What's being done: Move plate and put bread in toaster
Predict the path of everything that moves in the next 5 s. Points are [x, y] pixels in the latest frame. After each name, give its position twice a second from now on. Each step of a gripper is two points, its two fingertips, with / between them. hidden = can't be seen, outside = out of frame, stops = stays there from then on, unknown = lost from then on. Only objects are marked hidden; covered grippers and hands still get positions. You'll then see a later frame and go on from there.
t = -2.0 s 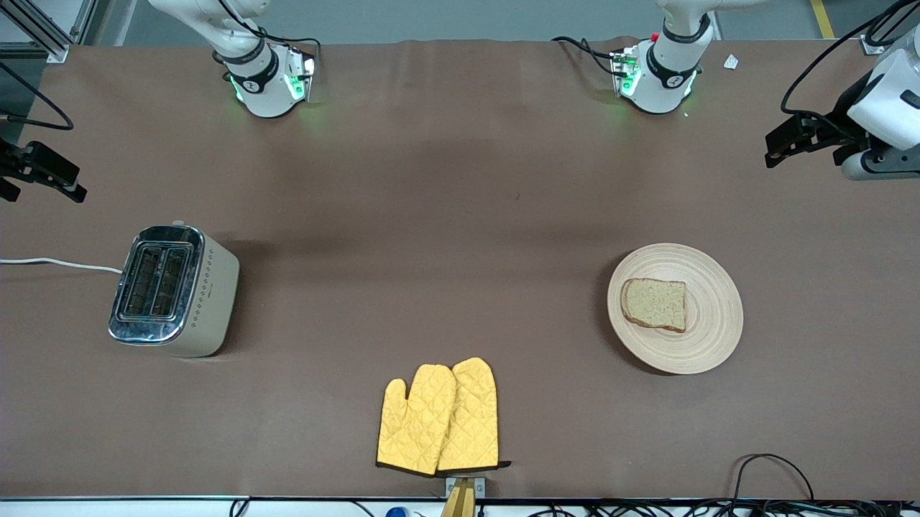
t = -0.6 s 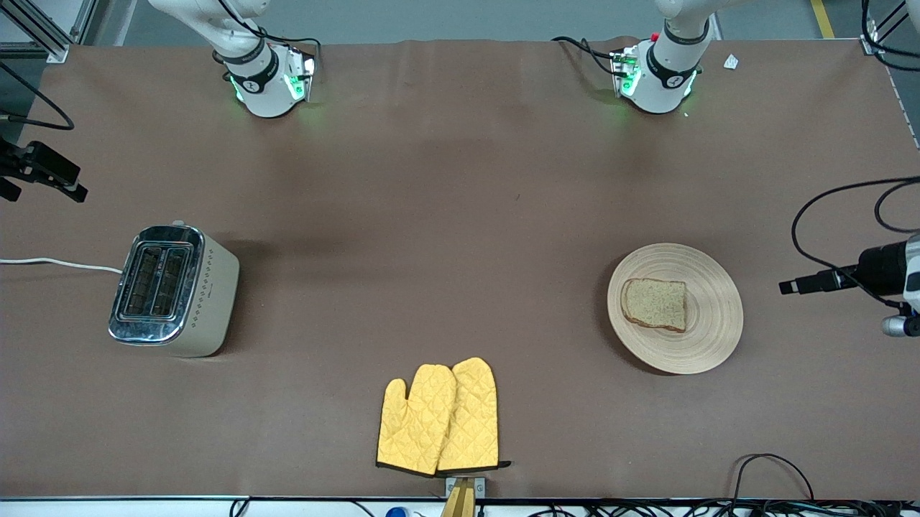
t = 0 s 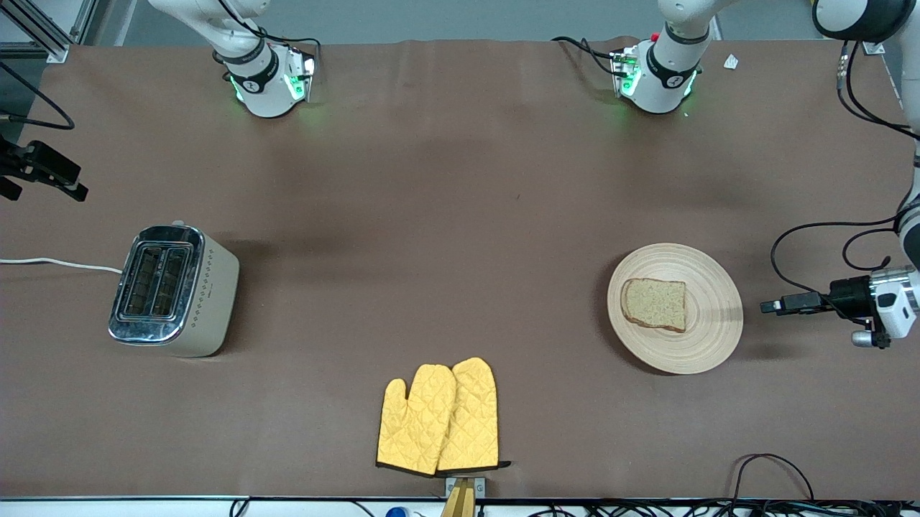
round wooden plate: [674, 307] [674, 307] [668, 309] [657, 313] [610, 303] [551, 295] [490, 288] [451, 283] [447, 279] [443, 275] [440, 273]
slice of bread: [654, 304] [654, 304] [647, 307] [636, 311] [590, 299] [533, 290] [472, 286] [434, 281] [431, 278] [428, 274] [426, 272]
robot's left gripper: [762, 309]/[776, 311] [736, 312]/[743, 315] [729, 314]/[732, 316] [722, 317]/[722, 318] [676, 320]/[677, 321] [600, 310]/[601, 312] [539, 301]/[540, 302] [501, 287]/[503, 288] [500, 284]/[502, 285] [494, 281]/[496, 283] [524, 299]/[536, 308]
robot's right gripper: [22, 196]/[83, 197] [23, 195]/[84, 196] [23, 195]/[84, 196] [23, 195]/[84, 196] [23, 195]/[84, 196] [22, 195]/[83, 196] [23, 194]/[83, 195] [50, 199]/[109, 198] [166, 253]/[215, 250] [324, 271]/[365, 277] [354, 275]/[387, 280]

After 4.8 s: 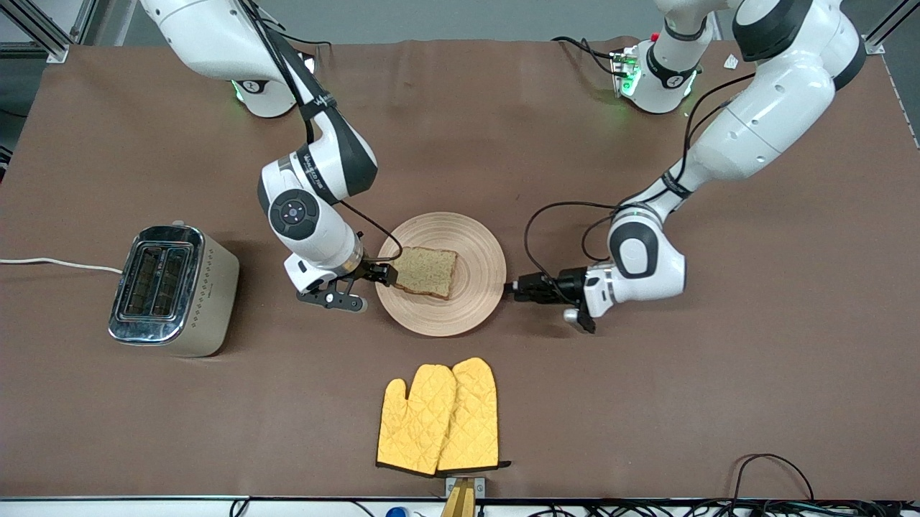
slice of bread: [425, 271] [426, 272] [426, 272] [427, 273] [368, 277] [307, 281] [242, 284] [161, 274] [123, 268] hidden hidden
robot's left gripper: [503, 287]/[512, 294] [568, 309]/[578, 319] [654, 311]/[661, 317] [701, 295]/[725, 294] [758, 245]/[809, 245] [776, 222]/[839, 224] [788, 200]/[858, 200] [784, 167]/[851, 164] [773, 162]/[837, 160] stops
robot's right gripper: [348, 276]/[386, 282] [368, 270]/[393, 275] [382, 267]/[404, 271] [392, 267]/[404, 270] [390, 267]/[392, 267] [321, 268]/[323, 269] [203, 271]/[206, 271] [127, 271]/[130, 271] [92, 272]/[95, 272] [106, 272]/[109, 272] [124, 280]/[127, 280]

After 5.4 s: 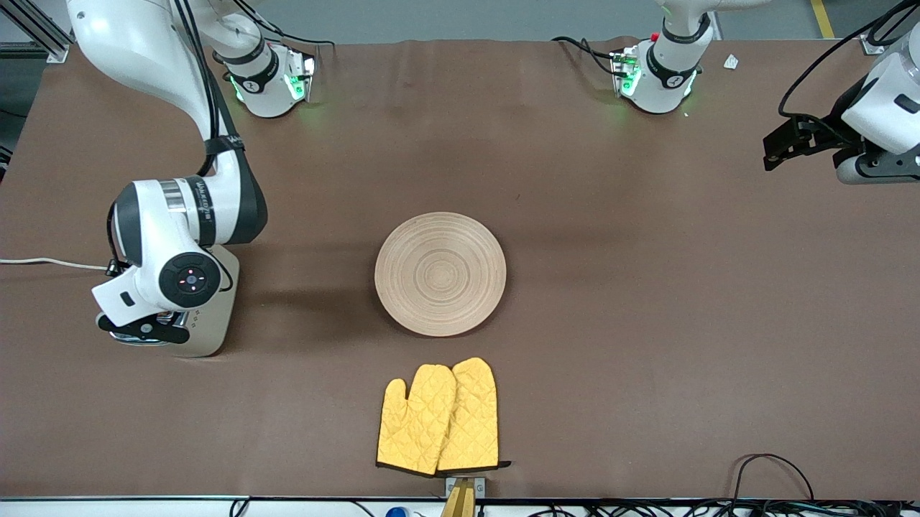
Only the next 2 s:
robot's right gripper: [135, 275]/[156, 280] [138, 259]/[190, 273] [72, 235]/[126, 245] [40, 179]/[95, 186] [28, 178]/[86, 183]

